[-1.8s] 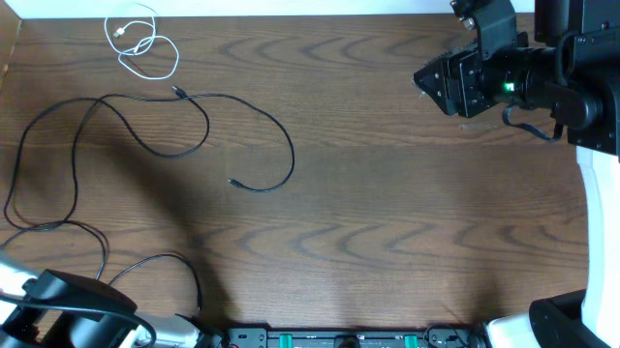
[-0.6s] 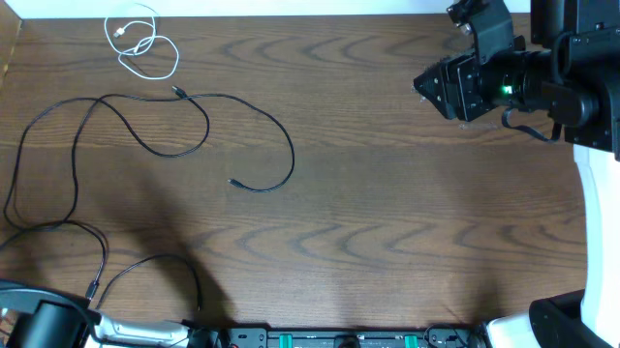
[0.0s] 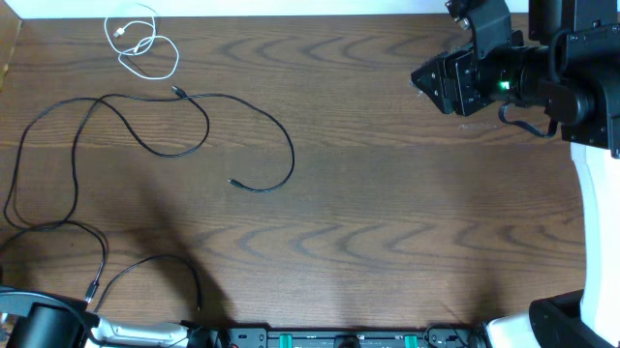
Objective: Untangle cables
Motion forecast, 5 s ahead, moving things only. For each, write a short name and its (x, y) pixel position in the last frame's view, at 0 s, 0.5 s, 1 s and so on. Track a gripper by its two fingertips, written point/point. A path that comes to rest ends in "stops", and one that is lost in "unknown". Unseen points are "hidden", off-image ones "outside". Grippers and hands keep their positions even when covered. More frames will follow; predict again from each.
black USB cable: (99, 265) (99, 264) (99, 254) (100, 247) (99, 250) (99, 250) (99, 250) (99, 250) (99, 250) (99, 249) (98, 241)
robot's left gripper: outside (9, 334)/(12, 301) (15, 284)/(15, 278) (20, 274)/(18, 259) outside (116, 220)/(124, 190) (134, 237)/(157, 194) (131, 268)/(143, 219) (150, 269)/(155, 226) (151, 244)/(152, 231) (150, 211)/(150, 207)
robot's right gripper: (414, 77)/(444, 63) (413, 77)/(444, 63) (413, 76)/(444, 62) (413, 76)/(444, 62) (408, 80)/(444, 65) (401, 81)/(435, 67) (396, 83)/(430, 69) (387, 85)/(421, 69) (385, 86)/(418, 70) (385, 86)/(418, 71) (386, 91)/(419, 76)

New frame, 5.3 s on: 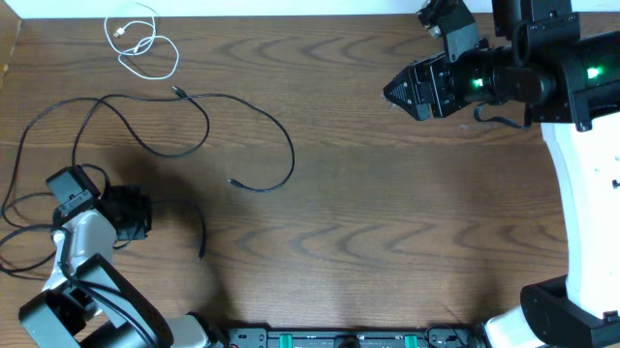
robot's left gripper: (150, 205)/(149, 201) (138, 213)/(135, 180) (139, 204)/(145, 162) (181, 211)/(214, 178) (200, 208)/(251, 200) (190, 209)/(243, 200) stops
robot's right gripper: (386, 92)/(419, 77) (388, 91)/(422, 77) (381, 94)/(429, 74) (382, 90)/(430, 71) (401, 106)/(456, 92) (467, 155)/(539, 141) (481, 219)/(551, 209) (481, 219)/(550, 209) (485, 211)/(556, 204) (482, 187)/(548, 183) (474, 196)/(537, 189)

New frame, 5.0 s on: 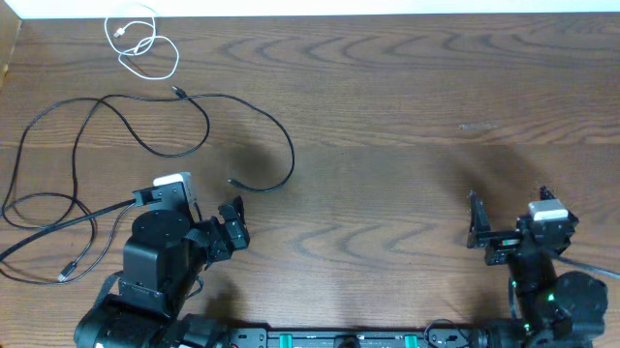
robot's right gripper: (474, 196)/(537, 189) (467, 187)/(528, 179) (455, 198)/(510, 189) (464, 195)/(518, 192) stops

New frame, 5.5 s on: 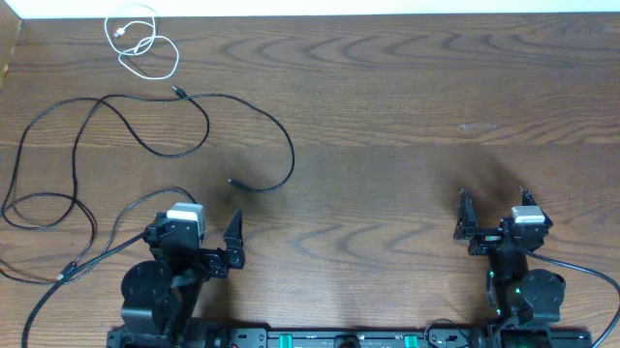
robot's left gripper: (188, 205)/(241, 212) (189, 192)/(241, 198) (184, 190)/(235, 194) (186, 189)/(237, 194) (186, 195)/(237, 198) stops

